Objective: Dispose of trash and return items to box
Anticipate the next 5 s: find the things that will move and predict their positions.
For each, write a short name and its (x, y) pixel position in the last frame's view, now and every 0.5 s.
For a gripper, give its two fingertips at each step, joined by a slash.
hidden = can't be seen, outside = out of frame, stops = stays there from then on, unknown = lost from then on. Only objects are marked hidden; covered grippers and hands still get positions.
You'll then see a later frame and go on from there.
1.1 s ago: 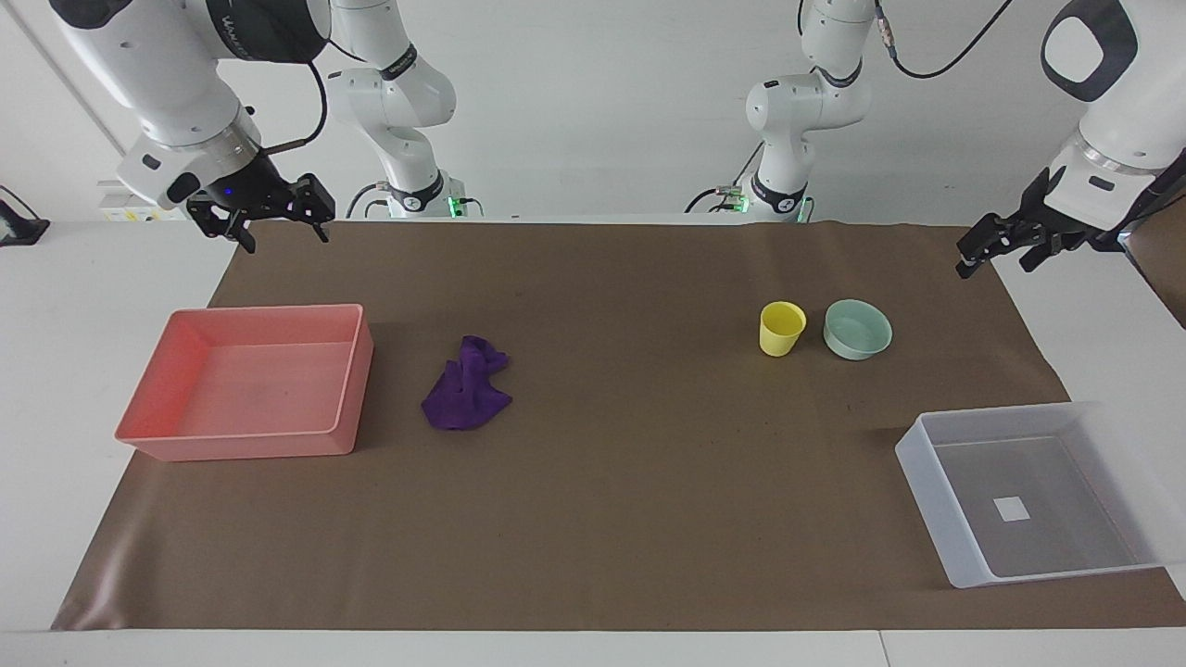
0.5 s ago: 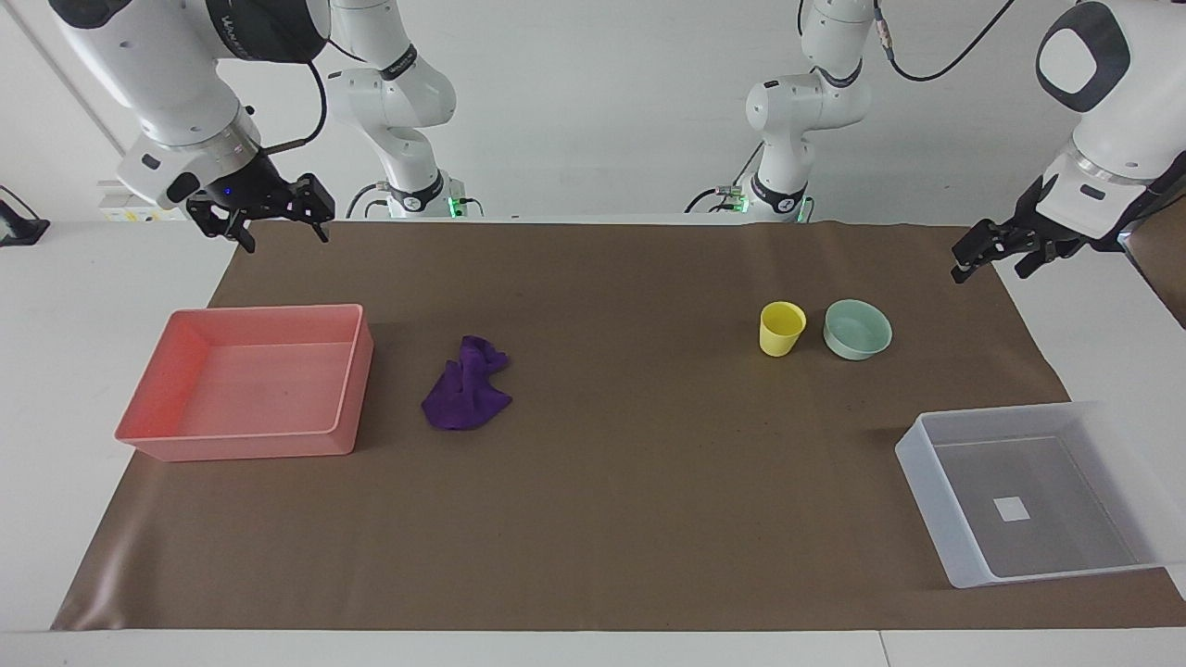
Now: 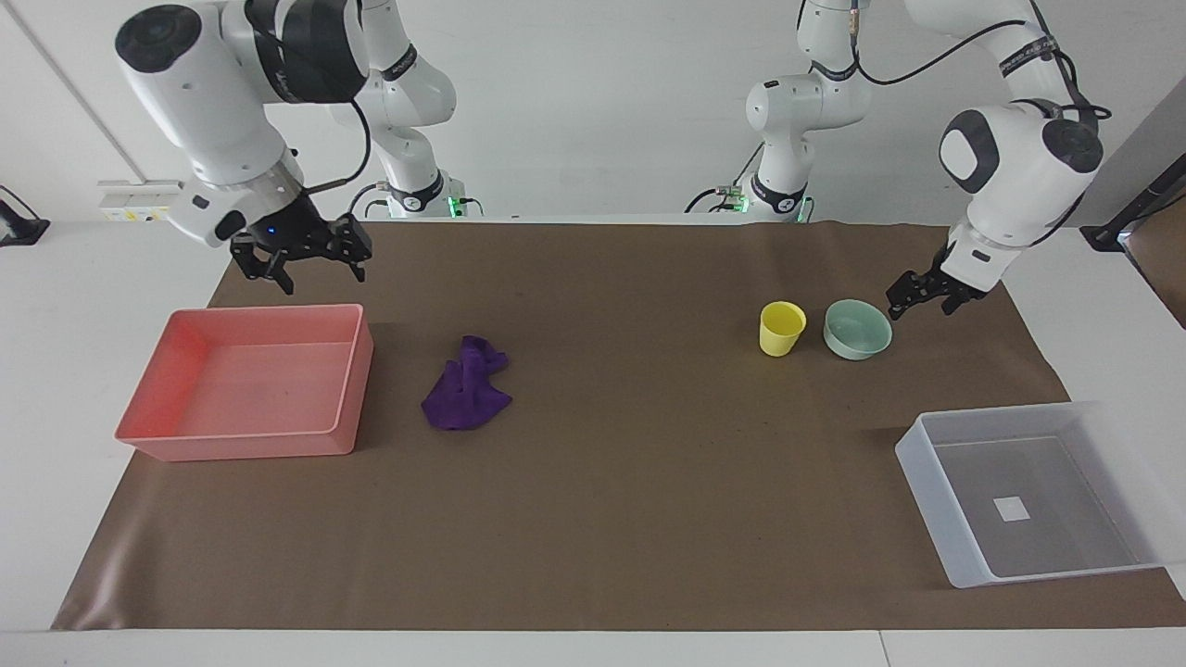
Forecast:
purple cloth: (465, 385) (465, 385) (465, 385) (463, 385) (443, 365) (384, 313) (258, 297) (274, 345) (291, 373) (296, 382) (296, 382)
green bowl: (856, 328) (861, 326) (870, 323) (966, 367) (1024, 468) (1011, 483) stops
yellow cup: (782, 328) (782, 328) (782, 328) (782, 328) (782, 328) (782, 328) (782, 328) (782, 328) (782, 328) (790, 332) (909, 342)
robot's left gripper: (896, 317)/(944, 312) (867, 342)/(896, 338) (891, 330)/(893, 329) (999, 345)/(1001, 345) (1051, 467)/(1052, 467) (1036, 479)/(1056, 472) (1024, 380)/(1077, 367) (820, 326)/(867, 317) (784, 310)/(828, 300) (804, 329)/(810, 327) (942, 328)/(943, 327)
robot's right gripper: (294, 290)/(360, 279) (381, 365)/(438, 355) (432, 397)/(482, 389) (448, 399)/(468, 396) (435, 377)/(441, 376) (368, 324)/(375, 323) (237, 304)/(244, 303) (257, 355)/(264, 354) (269, 380)/(281, 378) (249, 377)/(295, 370) (286, 364)/(340, 357)

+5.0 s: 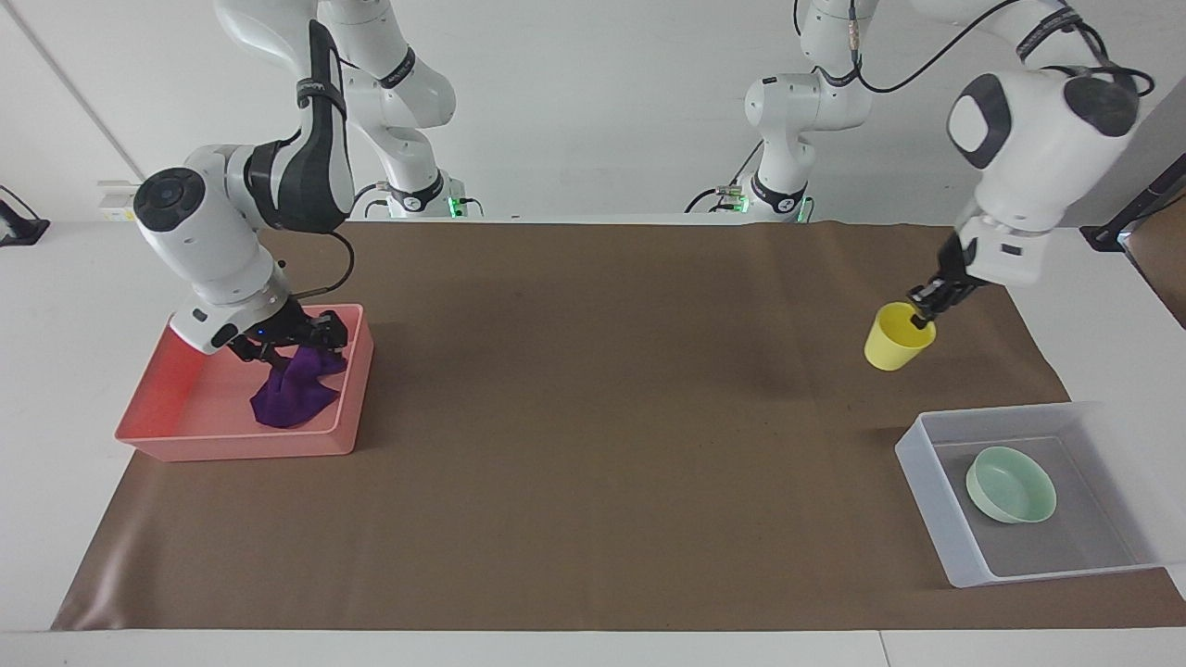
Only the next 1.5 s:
yellow cup: (899, 335) (1066, 442) (1028, 465) (1018, 466)
robot's left gripper: (925, 325)/(926, 324) (1085, 423)/(1086, 422) (1033, 454)/(1042, 448) (1011, 365)/(1057, 346)
robot's right gripper: (283, 366)/(336, 358) (332, 348)/(387, 343) (287, 296)/(351, 290) (263, 247)/(332, 240)

